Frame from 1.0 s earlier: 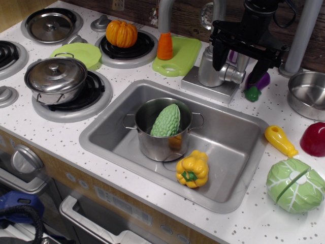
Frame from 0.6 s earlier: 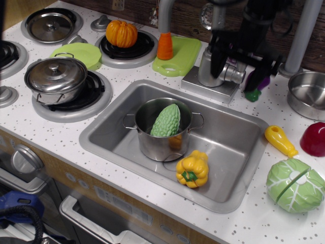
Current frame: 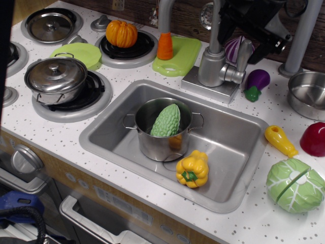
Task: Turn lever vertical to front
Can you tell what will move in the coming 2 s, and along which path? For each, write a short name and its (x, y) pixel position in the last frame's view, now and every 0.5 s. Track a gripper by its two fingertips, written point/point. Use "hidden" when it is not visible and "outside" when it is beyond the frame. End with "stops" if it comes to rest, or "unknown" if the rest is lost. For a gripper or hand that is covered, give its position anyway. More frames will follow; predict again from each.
gray faucet lever: (242, 62) (241, 63) (239, 68) (236, 73) (234, 78)
black robot gripper: (221, 44)/(252, 64) (227, 43)/(257, 59) (226, 54)/(251, 69) (224, 66)/(245, 78) (223, 78)/(239, 87)

